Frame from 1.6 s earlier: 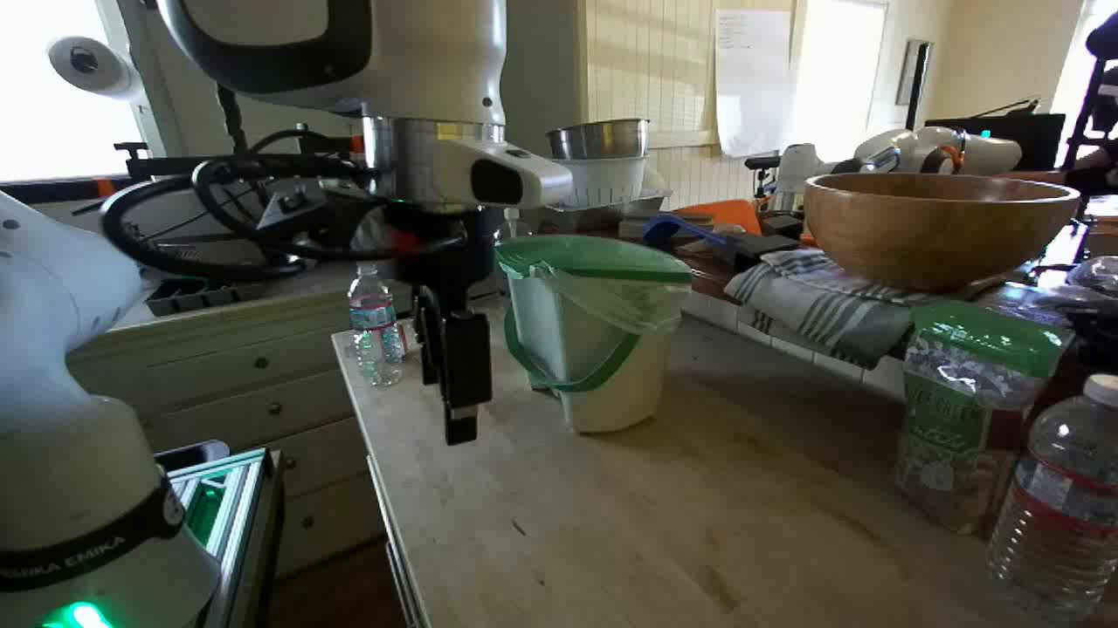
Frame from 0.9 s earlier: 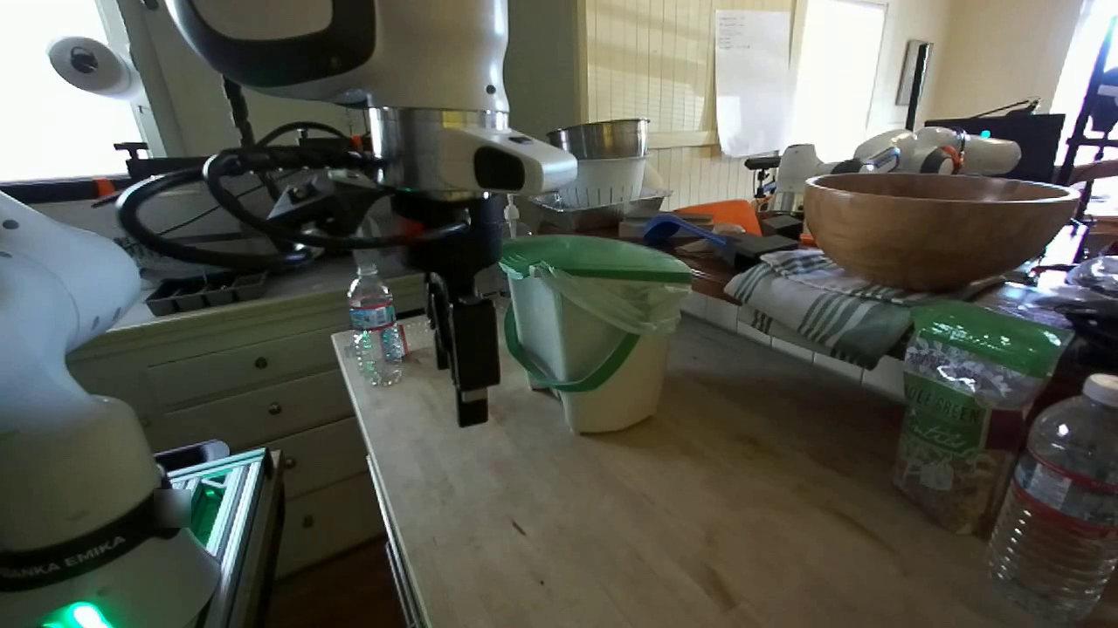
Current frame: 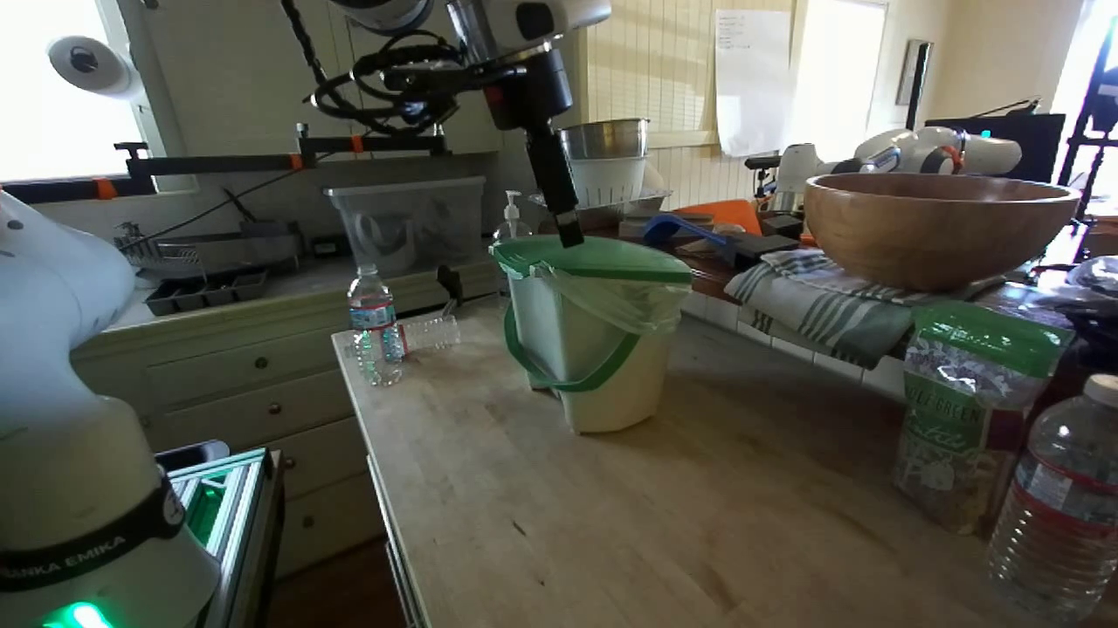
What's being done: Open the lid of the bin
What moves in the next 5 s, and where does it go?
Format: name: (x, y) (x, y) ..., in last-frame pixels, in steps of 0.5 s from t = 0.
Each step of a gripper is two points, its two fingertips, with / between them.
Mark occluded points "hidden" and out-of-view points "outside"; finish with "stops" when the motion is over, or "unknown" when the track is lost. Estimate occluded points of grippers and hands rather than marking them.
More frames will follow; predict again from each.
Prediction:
gripper: (575, 245)/(564, 220) (602, 232)/(599, 209) (605, 222)/(606, 197) (612, 204)/(622, 183) (602, 206)/(629, 198) (610, 229)/(636, 224) (618, 227)/(647, 222) (625, 231)/(656, 234) (632, 234)/(663, 241) (631, 235)/(665, 246) (632, 241)/(668, 254)

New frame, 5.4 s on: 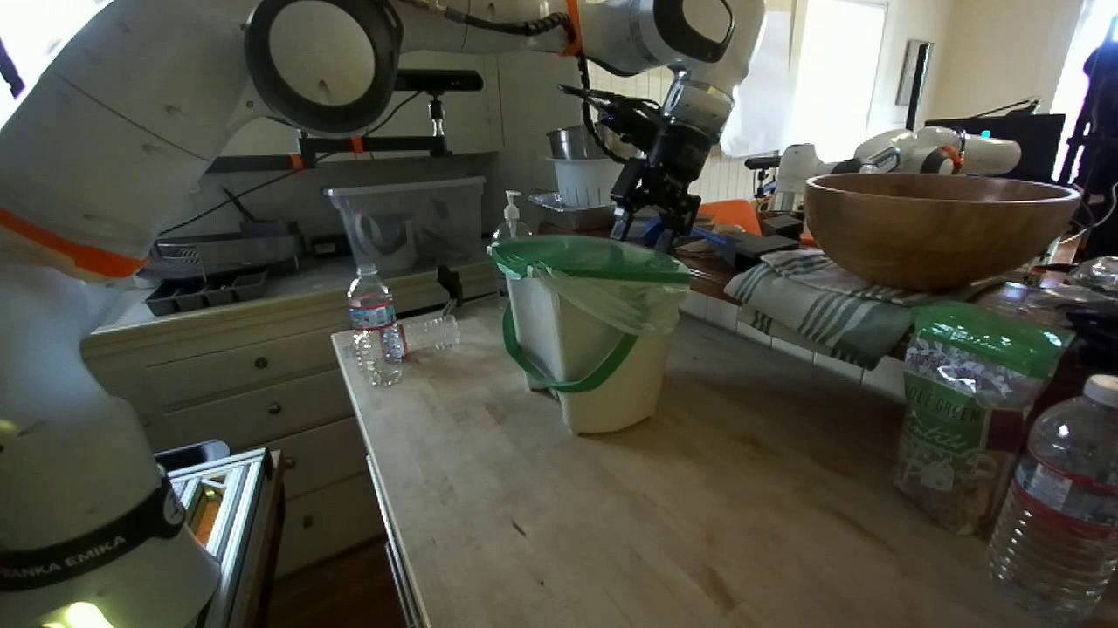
green bin lid: (589, 258) (578, 260) (576, 260) (576, 260) (576, 260) (569, 261) (562, 261) (554, 262) (546, 256) (539, 248) (535, 240)
white bin with liner and green handle: (590, 338) (580, 342) (578, 342) (578, 342) (577, 342) (572, 343) (566, 345) (559, 347) (551, 347) stops
gripper: (620, 241)/(657, 258) (603, 227)/(642, 250) (590, 214)/(630, 241) (599, 227)/(636, 251) (603, 233)/(639, 256) (604, 244)/(639, 267) (594, 231)/(629, 258) (585, 229)/(621, 259) (576, 215)/(613, 246) (563, 194)/(601, 226) (549, 180)/(589, 214)

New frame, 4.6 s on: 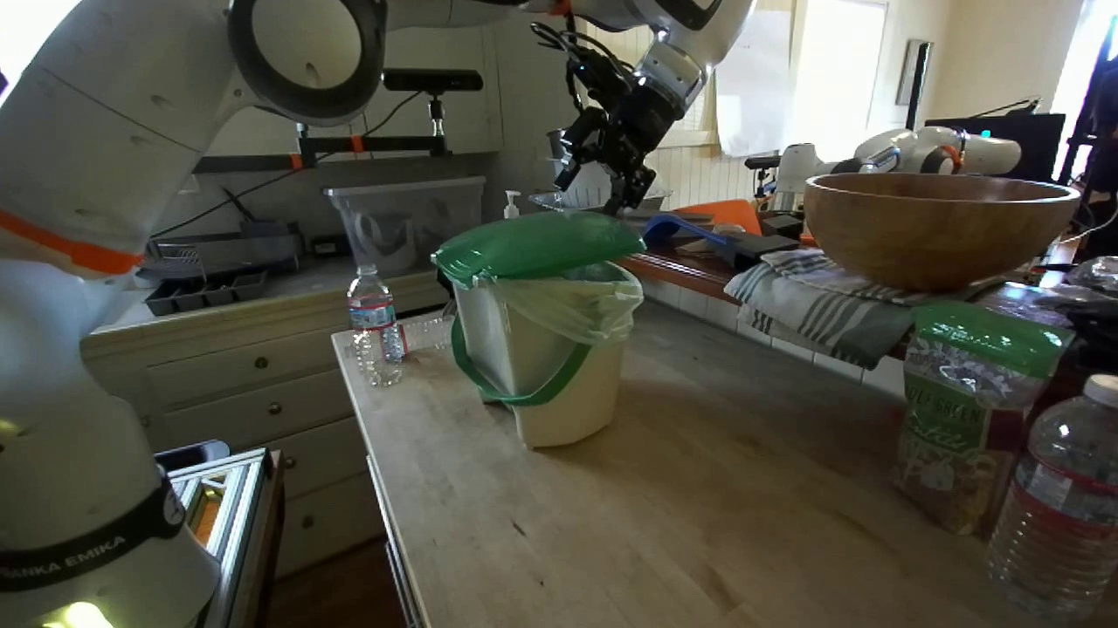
green bin lid: (538, 246) (534, 238) (531, 231) (527, 223) (524, 215) (519, 207) (514, 201) (508, 201) (498, 212) (494, 212) (494, 202)
gripper: (560, 191)/(598, 224) (547, 177)/(587, 211) (538, 161)/(580, 196) (525, 147)/(569, 185) (512, 128)/(560, 169) (497, 115)/(547, 158) (486, 102)/(538, 147) (486, 90)/(536, 135) (485, 118)/(533, 166) (480, 110)/(528, 158) (467, 92)/(518, 141)

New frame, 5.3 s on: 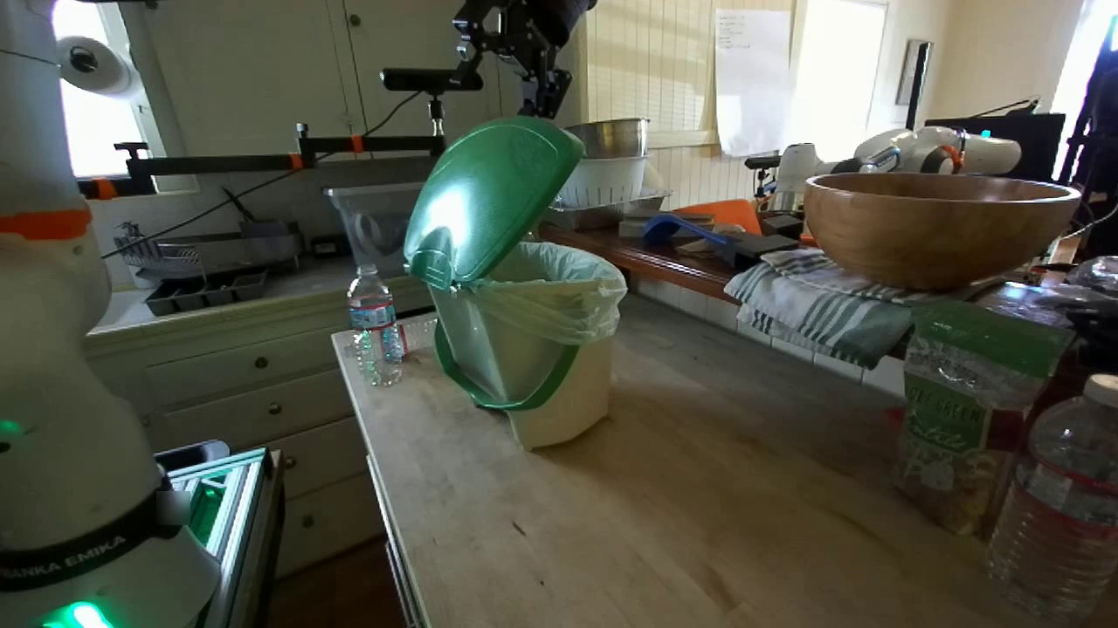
green bin lid: (491, 199) (475, 207) (475, 202) (475, 198) (474, 194) (472, 189) (469, 185) (466, 180) stops
gripper: (460, 86)/(512, 136) (443, 91)/(495, 143) (438, 83)/(491, 135) (435, 78)/(489, 129) (431, 78)/(485, 129) (424, 74)/(479, 125) (414, 59)/(472, 109) (405, 54)/(465, 105) (396, 41)/(458, 93) stops

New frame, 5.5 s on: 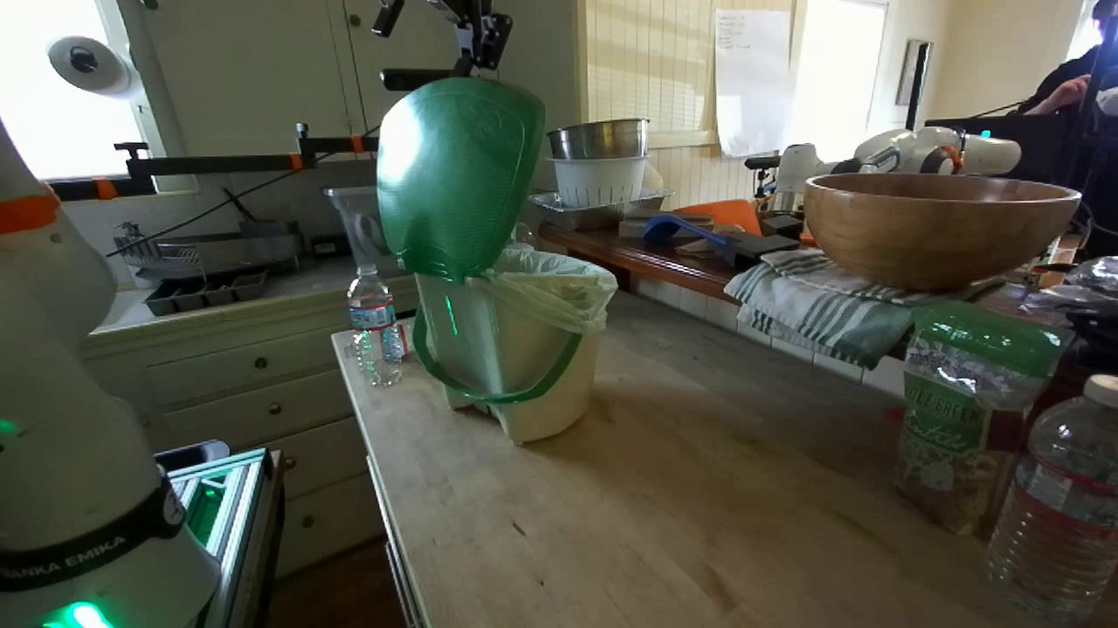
green bin lid: (458, 174) (450, 171) (445, 171) (440, 171) (429, 172) (419, 173) (411, 173) (399, 174) stops
white bin with liner and green handle: (512, 340) (511, 340) (510, 340) (510, 340) (509, 341) (507, 342) (506, 343) (504, 344) (495, 344) (488, 344) (483, 345)
gripper: (382, 36)/(449, 89) (362, 27)/(435, 83) (355, 26)/(432, 83) (344, 22)/(423, 81) (328, 19)/(411, 79) (311, 16)/(398, 78) (306, 15)/(394, 77) (292, 15)/(381, 77) (277, 12)/(367, 77) (278, 10)/(365, 74) (290, 17)/(374, 76)

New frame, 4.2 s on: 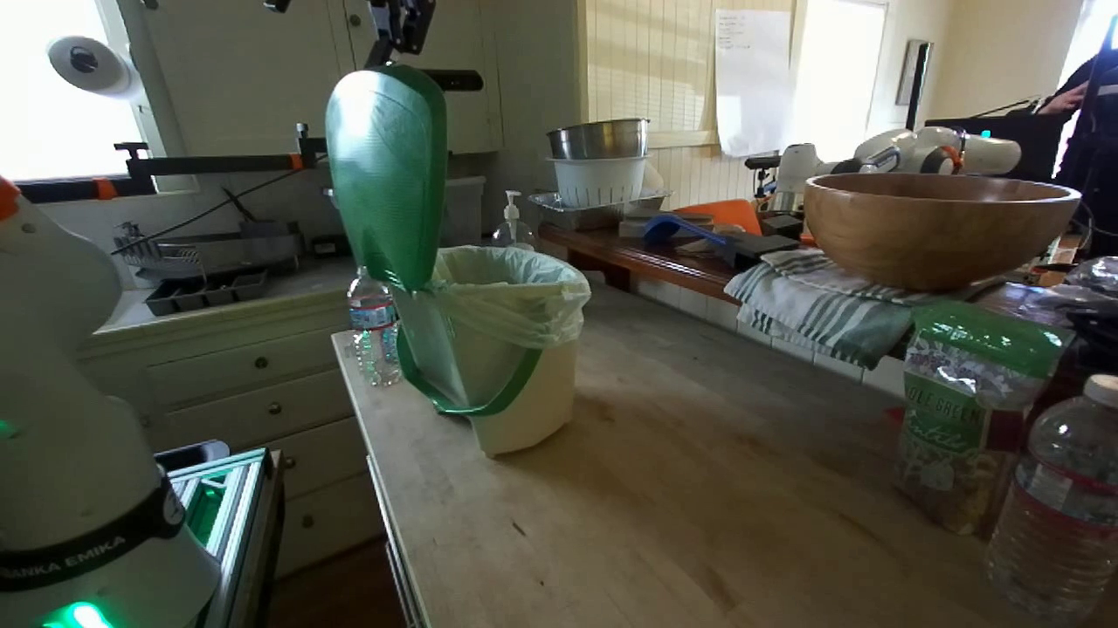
green bin lid: (386, 174) (389, 173) (392, 174) (394, 176) (397, 176) (400, 176) (402, 176) (415, 176) (431, 178) (441, 177) (445, 174)
white bin with liner and green handle: (491, 344) (486, 345) (475, 347) (457, 351) (455, 351) (453, 353) (450, 355) (452, 358) (456, 366) stops
gripper: (276, 10)/(365, 76) (276, 9)/(363, 74) (304, 24)/(384, 77) (304, 26)/(383, 76) (313, 28)/(392, 75) (322, 27)/(401, 72) (327, 27)/(404, 71) (340, 30)/(414, 72) (384, 43)/(447, 74) (383, 41)/(451, 73) (386, 49)/(458, 80)

